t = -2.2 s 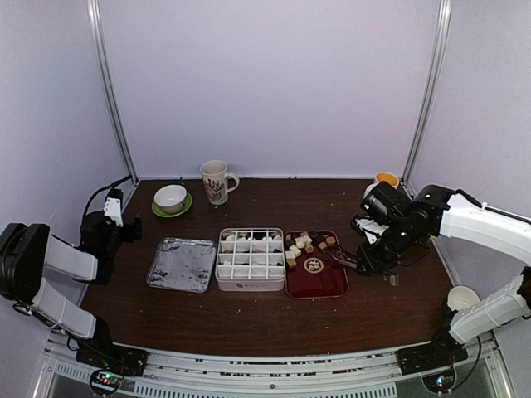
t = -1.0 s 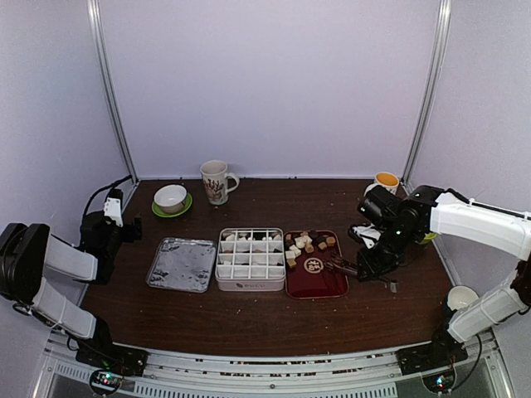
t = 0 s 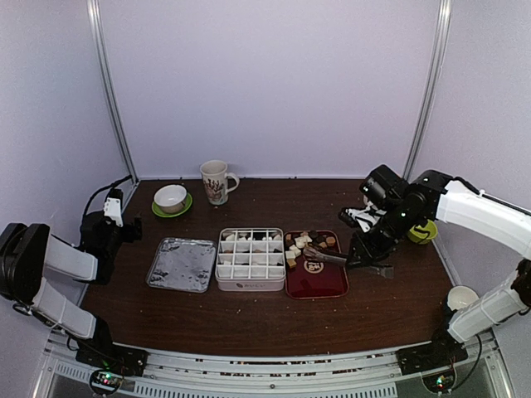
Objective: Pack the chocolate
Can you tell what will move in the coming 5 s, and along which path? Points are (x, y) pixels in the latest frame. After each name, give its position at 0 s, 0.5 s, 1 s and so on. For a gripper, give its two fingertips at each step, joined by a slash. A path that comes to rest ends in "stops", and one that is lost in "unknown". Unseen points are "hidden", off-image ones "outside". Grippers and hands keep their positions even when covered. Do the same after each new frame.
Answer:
metal tongs: (346, 261) (313, 260) (300, 268) (297, 265) (306, 257) (322, 248) (335, 245) (330, 251) (327, 256) (326, 257) (325, 247)
dark chocolate piece: (309, 250) (271, 252) (261, 263) (260, 272) hidden hidden hidden hidden hidden hidden hidden
robot's right gripper: (347, 266)/(353, 264) (313, 270)/(318, 268) (302, 274)/(309, 271) (299, 271)/(308, 268) (304, 258)/(314, 254) (325, 247)/(335, 245) (337, 250)/(348, 248) (330, 255)/(341, 253) (326, 260)/(337, 259) (327, 260)/(338, 259) (326, 253)/(337, 250)

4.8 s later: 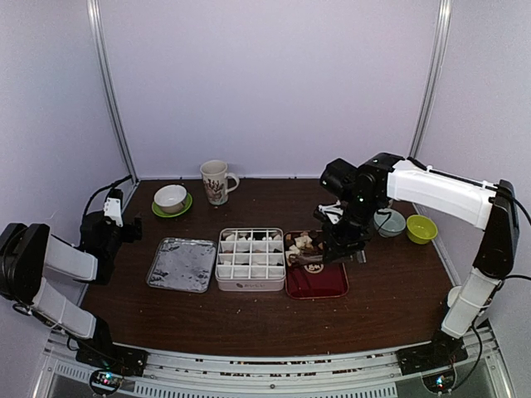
metal tongs: (326, 258) (326, 242) (328, 238) (327, 241) (326, 251) (326, 259) (327, 267) (327, 270) (327, 273) (330, 274) (332, 276)
robot's right gripper: (326, 261)/(337, 258) (328, 235)/(338, 232) (332, 242)/(343, 239) (328, 243)/(339, 240) (323, 253)/(334, 251) (328, 273)/(339, 271) (329, 274)/(339, 271) (325, 279)/(336, 276) (328, 281)/(339, 277) (333, 280)/(344, 275) (334, 284)/(345, 279)

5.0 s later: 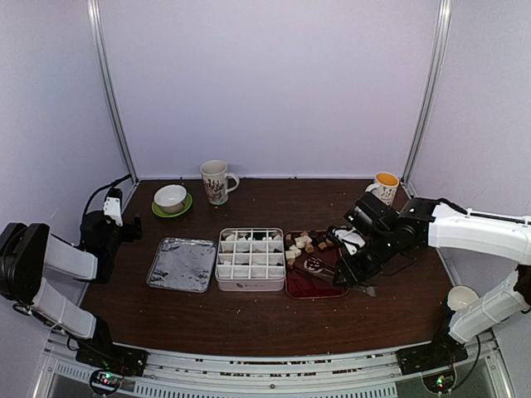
metal tongs: (332, 276) (330, 275) (331, 275) (330, 277) (327, 273) (328, 267) (321, 260) (321, 253) (349, 231) (368, 209) (351, 199)
caramel-brown chocolate cube: (291, 263) (291, 263) (291, 263) (291, 262) (291, 258) (294, 255) (308, 232) (335, 205) (354, 191) (355, 191) hidden
robot's right gripper: (334, 284)/(345, 279) (333, 284)/(343, 279) (334, 283)/(344, 276) (336, 286)/(345, 279) (329, 281)/(338, 275) (329, 274)/(334, 270) (336, 261)/(340, 258) (310, 271)/(313, 268) (355, 225)/(361, 225) (366, 211)/(375, 211) (349, 200)/(358, 202)

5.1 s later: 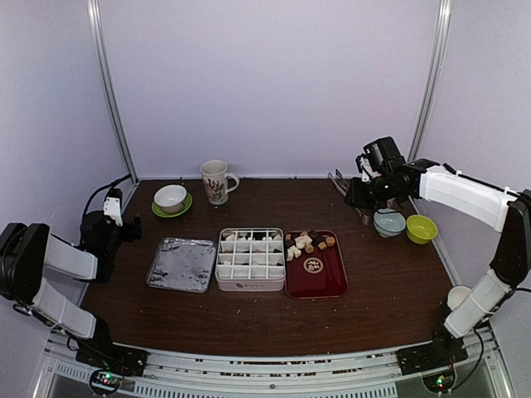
metal tongs: (348, 197) (349, 212) (350, 227) (341, 223) (323, 218) (297, 218) (284, 216) (273, 223) (268, 229) stops
robot's left gripper: (110, 210)/(139, 213) (110, 210)/(139, 213) (110, 210)/(139, 213) (101, 200)/(130, 200) (108, 213)/(130, 199) (168, 235)/(181, 215) (208, 224)/(222, 201) (221, 211)/(234, 186) (230, 207)/(237, 187) (232, 203)/(237, 191) (231, 203)/(235, 191)
robot's right gripper: (347, 199)/(355, 201) (342, 218)/(349, 219) (350, 236)/(358, 236) (346, 226)/(353, 226) (325, 223)/(332, 222) (300, 227)/(306, 225) (288, 226)/(294, 223) (275, 234)/(281, 230) (270, 241)/(276, 237) (270, 243)/(276, 238) (265, 248)/(279, 236)

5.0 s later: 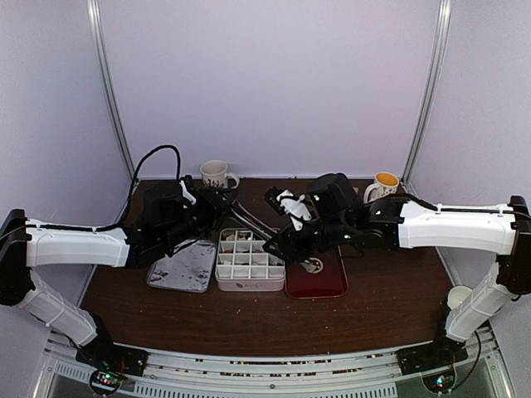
metal tongs: (267, 232) (267, 234) (282, 219) (305, 210) (328, 201) (350, 195) (358, 191) (359, 194) (359, 196) (358, 198) (358, 203)
robot's left gripper: (230, 204)/(235, 191) (229, 207)/(235, 192) (208, 209)/(221, 182) (174, 215)/(198, 195) (151, 214)/(176, 200) (155, 217)/(181, 207) (159, 213)/(185, 205) stops
robot's right gripper: (264, 248)/(278, 236) (268, 250)/(273, 245) (284, 232)/(290, 229) (335, 207)/(341, 207) (334, 209)/(341, 211) (346, 203)/(355, 205) (352, 197)/(362, 200) (356, 200)/(365, 204) (354, 204)/(364, 207) (356, 208)/(365, 209) (354, 210)/(361, 211)

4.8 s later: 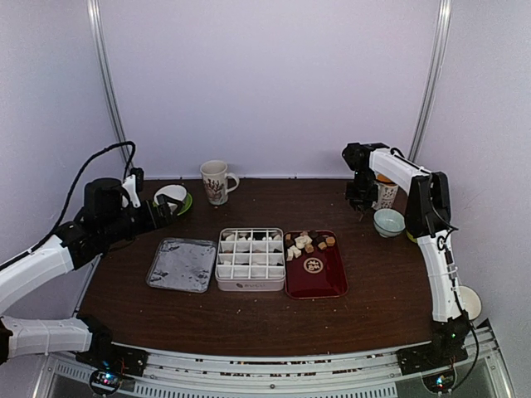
metal tongs: (358, 200) (358, 207) (361, 215) (314, 239) (272, 263) (264, 272) (259, 269) (270, 251) (288, 238) (309, 240) (308, 239)
caramel-brown chocolate cube: hidden hidden (345, 203) (283, 225) (229, 251) (224, 269) hidden hidden hidden hidden hidden
robot's left gripper: (157, 212)/(181, 204) (158, 213)/(182, 205) (159, 213)/(183, 206) (141, 213)/(168, 207) (135, 213)/(162, 207) (135, 216)/(163, 210) (135, 215)/(163, 209) (118, 207)/(148, 206) (97, 209)/(128, 205) (92, 211)/(121, 206) (88, 199)/(118, 197)
robot's right gripper: (357, 208)/(365, 209) (357, 218)/(364, 218) (358, 226)/(366, 225) (302, 259)/(308, 255) (277, 277)/(282, 272) (267, 286)/(274, 280) (265, 284)/(273, 276) (265, 260)/(273, 251) (295, 259)/(303, 251) (314, 260)/(322, 253) (311, 255)/(319, 249)

